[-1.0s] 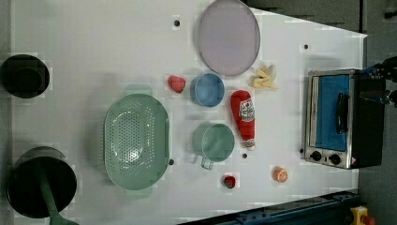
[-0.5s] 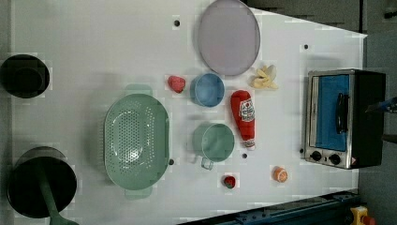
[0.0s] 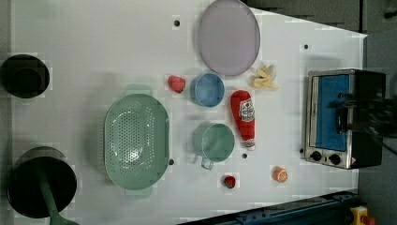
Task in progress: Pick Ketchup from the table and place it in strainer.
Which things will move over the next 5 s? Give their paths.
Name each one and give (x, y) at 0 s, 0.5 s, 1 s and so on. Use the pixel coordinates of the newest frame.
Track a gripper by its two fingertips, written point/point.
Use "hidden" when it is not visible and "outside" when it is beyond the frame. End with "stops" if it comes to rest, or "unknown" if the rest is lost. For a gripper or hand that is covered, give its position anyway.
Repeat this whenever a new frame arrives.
red plush ketchup bottle: (244, 117) (244, 117) (244, 117) (243, 117) (246, 116) (265, 112) (282, 103) (251, 110) (196, 129) (141, 148) (134, 150)
robot gripper: (327, 105)/(345, 127) (272, 116)/(281, 117) (252, 112)/(262, 113) (239, 116)/(253, 116) (238, 115)/(251, 116) (252, 111)/(264, 112) (265, 100)/(277, 102) (236, 108)/(248, 110) (186, 129)/(199, 130) (136, 150)/(150, 150) (184, 135)/(196, 135)

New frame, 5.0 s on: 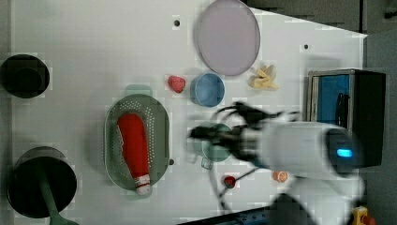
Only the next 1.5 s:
robot gripper: (189, 134)/(201, 133) (302, 100)/(328, 125) (334, 102)/(357, 126) (365, 104)/(386, 127)

